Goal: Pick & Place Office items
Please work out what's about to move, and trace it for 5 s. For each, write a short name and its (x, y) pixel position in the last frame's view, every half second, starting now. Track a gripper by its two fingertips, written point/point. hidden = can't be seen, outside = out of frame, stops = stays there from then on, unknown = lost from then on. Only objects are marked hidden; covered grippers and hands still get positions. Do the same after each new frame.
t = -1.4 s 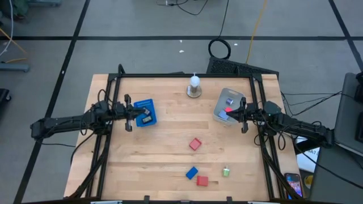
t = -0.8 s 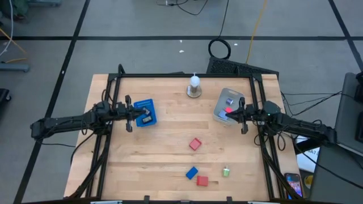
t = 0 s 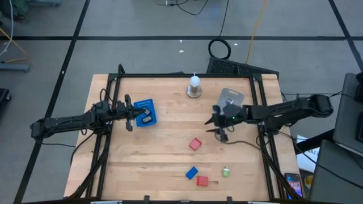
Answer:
red charger block: (195, 144) (195, 144) (195, 144) (195, 144) (195, 145) (199, 142) (229, 116) (239, 113) (233, 112) (231, 110) (231, 108)
robot's right gripper: (206, 130)/(204, 123) (197, 143)/(192, 133) (197, 151)/(190, 142) (197, 150)/(190, 141) (196, 150)/(192, 144) (199, 147)/(194, 139) (227, 120)/(227, 111) (238, 117)/(238, 109) (232, 115)/(232, 108) (228, 114)/(230, 107) (228, 114)/(229, 107)

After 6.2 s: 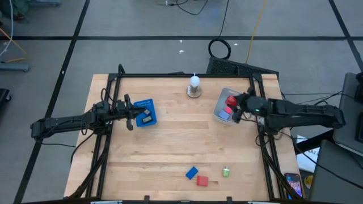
red charger block: (231, 101) (227, 103) (224, 104) stops
robot's right gripper: (228, 104)/(232, 97) (224, 104)/(227, 99) (222, 105)/(225, 99) (221, 107)/(224, 101) (221, 107)/(224, 99) (224, 98)/(227, 90) (238, 101)/(238, 98) (231, 110)/(231, 109) (229, 119)/(229, 119) (228, 113)/(228, 113) (228, 114)/(228, 114)

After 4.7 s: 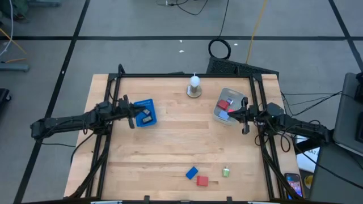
small blue box: (192, 173) (192, 173) (192, 173) (192, 173) (192, 173) (192, 172) (194, 170) (198, 167) (202, 163) stops
robot's left gripper: (146, 107)/(146, 108) (155, 115)/(155, 116) (180, 134)/(180, 136) (195, 162)/(188, 172) (198, 165)/(188, 177) (198, 167)/(188, 179) (197, 166)/(187, 178) (200, 155)/(192, 168) (201, 149)/(196, 163) (204, 154)/(199, 168) (204, 154)/(200, 167)

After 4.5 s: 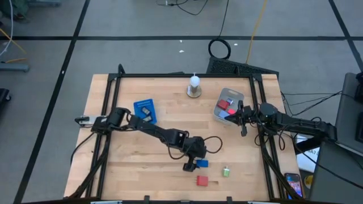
small blue box: (202, 163) (202, 163) (200, 155) (197, 152) (193, 149) (192, 149) (192, 149) (193, 149) (191, 135) (164, 117) (140, 109)
robot's left gripper: (204, 154)/(199, 168) (204, 154)/(200, 167) (198, 143)/(197, 157) (192, 134)/(191, 148) (193, 136)/(191, 151) (194, 138)/(193, 153) (192, 138)/(192, 152) (191, 147)/(190, 152) (194, 132)/(192, 139) (165, 114)/(165, 121) (146, 105)/(146, 110)

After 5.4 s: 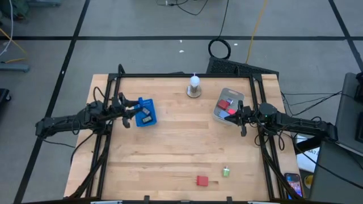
small blue box: (141, 104) (140, 104) (139, 103) (141, 96) (147, 109) (149, 113) (149, 114) (149, 116) (146, 117) stops
robot's left gripper: (141, 102)/(142, 107) (140, 103)/(141, 108) (140, 103)/(141, 107) (140, 96)/(142, 100) (145, 108)/(147, 112) (144, 113)/(146, 118) (143, 116)/(145, 120) (143, 113)/(146, 122) (151, 97)/(155, 107) (151, 103)/(151, 103) (148, 106)/(148, 106)

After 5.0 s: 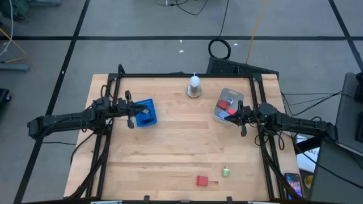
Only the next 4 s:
robot's right gripper: (225, 118)/(225, 118) (225, 118)/(225, 118) (225, 117)/(225, 117) (223, 117)/(223, 117) (222, 135)/(222, 135) (225, 156)/(225, 152) (226, 176)/(226, 164) (224, 173)/(225, 161) (224, 170)/(225, 161)

